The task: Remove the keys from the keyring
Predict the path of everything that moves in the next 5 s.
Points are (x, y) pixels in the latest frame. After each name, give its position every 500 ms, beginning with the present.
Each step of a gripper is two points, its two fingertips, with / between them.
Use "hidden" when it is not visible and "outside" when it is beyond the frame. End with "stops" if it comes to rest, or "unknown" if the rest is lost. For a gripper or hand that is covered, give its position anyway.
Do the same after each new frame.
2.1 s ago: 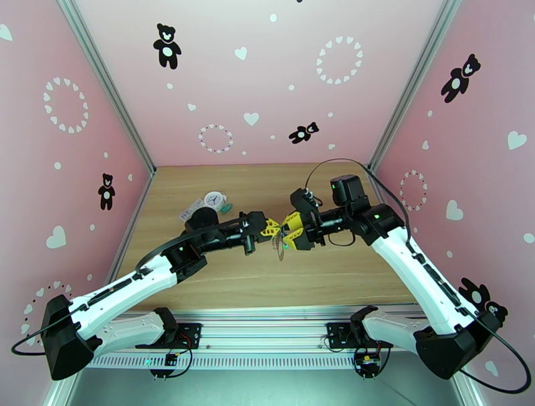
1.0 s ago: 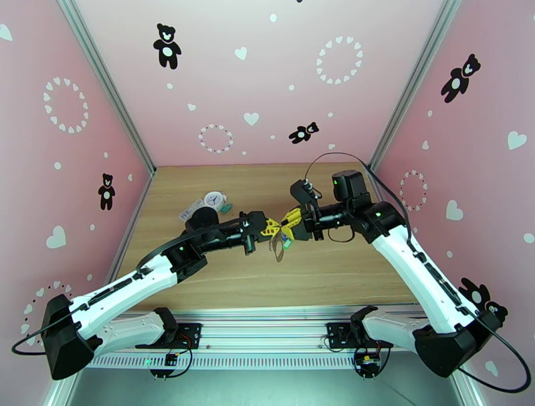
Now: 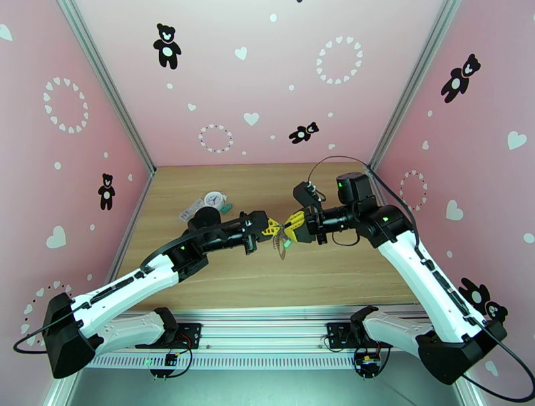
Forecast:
key with blue tag: (285, 234) (286, 233) (285, 232) (283, 230) (281, 226) (281, 224) (281, 223) (282, 223) (282, 227) (282, 234) (284, 234)
left gripper: (281, 228)/(281, 226) (281, 227)/(281, 226) (281, 226)/(281, 225) (280, 222)/(280, 221) (279, 218)/(279, 216) (279, 217)/(279, 216) (279, 218)/(279, 216) (279, 219)/(278, 216) (278, 225)/(274, 217) (272, 233)/(266, 220) (276, 237)/(271, 218)
right gripper: (284, 230)/(283, 225) (283, 225)/(283, 221) (283, 224)/(282, 221) (281, 221)/(281, 219) (280, 217)/(280, 216) (281, 216)/(281, 214) (283, 216)/(283, 214) (283, 216)/(283, 215) (282, 220)/(282, 218) (282, 226)/(282, 224) (283, 227)/(283, 225)

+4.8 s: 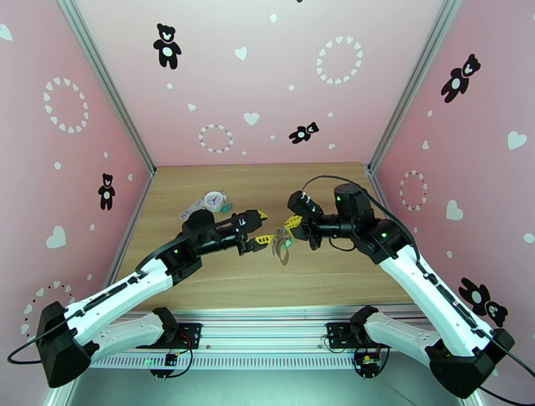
metal keyring plate with small rings: (281, 246) (281, 246) (282, 246) (286, 245) (289, 245) (289, 245) (290, 245) (294, 242) (295, 242) (295, 244) (294, 247)
key with blue tag: (284, 234) (284, 233) (284, 234) (287, 232) (290, 231) (291, 230) (293, 228) (295, 225) (295, 221) (293, 223) (291, 225)
left gripper: (274, 236)/(268, 217) (281, 240)/(278, 221) (284, 240)/(282, 223) (286, 238)/(284, 226) (287, 236)/(286, 226) (289, 235)/(287, 225) (291, 234)/(288, 224) (293, 231)/(289, 224) (292, 231)/(289, 225) (291, 232)/(288, 226) (289, 234)/(288, 227)

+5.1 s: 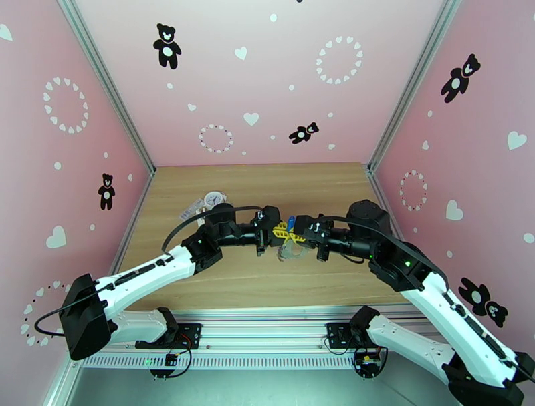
metal keyring plate with small rings: (293, 247) (292, 243) (292, 239) (288, 239) (290, 235) (289, 233) (287, 231) (285, 231) (286, 234) (291, 234) (290, 236)
right gripper: (289, 235)/(289, 233) (289, 225)/(289, 224) (289, 220)/(289, 218) (288, 220)/(288, 218) (289, 221)/(289, 219) (289, 221)/(289, 220) (290, 222)/(290, 220) (291, 223)/(291, 221) (292, 222)/(292, 221) (291, 219)/(291, 218) (290, 219)/(290, 217)

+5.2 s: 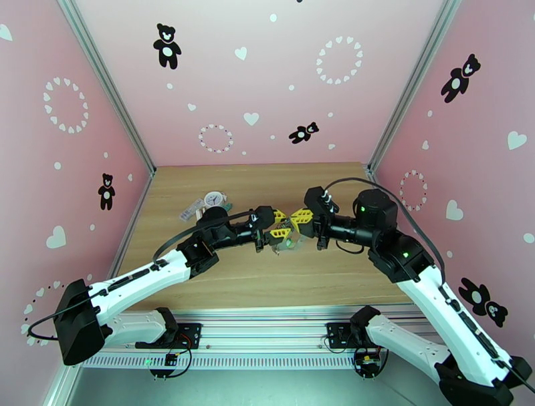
metal keyring plate with small rings: (288, 237) (286, 233) (282, 233) (285, 230) (288, 232) (286, 228) (284, 224) (283, 225) (284, 229) (289, 236) (288, 238)
key with blue tag: (287, 226) (286, 224) (286, 221) (287, 220) (288, 221) (287, 220) (287, 218) (289, 216) (290, 214) (287, 224) (286, 231)

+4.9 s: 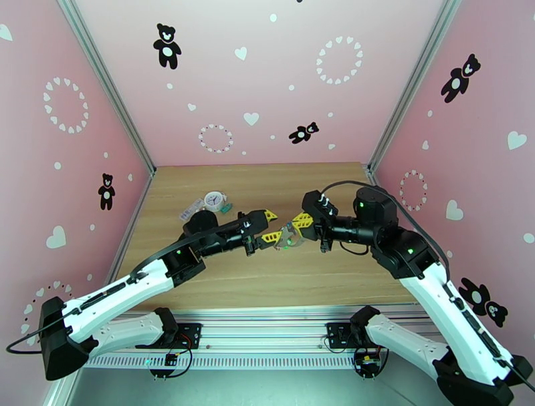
key with blue tag: (286, 231) (286, 231) (287, 231) (288, 232) (288, 232) (289, 230) (290, 228) (292, 228) (292, 227) (292, 226) (294, 222)
left gripper: (282, 232)/(278, 217) (283, 231)/(279, 215) (285, 232)/(284, 220) (286, 232)/(286, 226) (286, 230)/(286, 228) (286, 228)/(286, 226) (286, 226)/(286, 224) (286, 226)/(286, 221) (287, 227)/(286, 218) (289, 228)/(289, 221) (292, 224)/(292, 221)

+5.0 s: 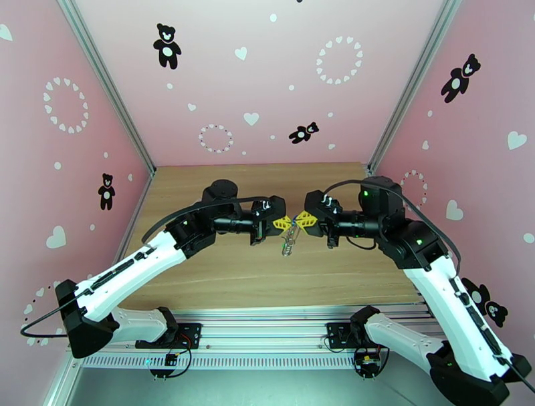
metal keyring plate with small rings: (291, 238) (290, 244) (294, 243) (293, 243) (292, 242) (293, 236) (291, 233) (289, 232) (288, 231) stops
key with blue tag: (294, 222) (295, 224) (297, 223) (297, 223) (296, 223) (295, 223) (296, 223) (294, 224) (293, 222) (292, 216) (291, 211)

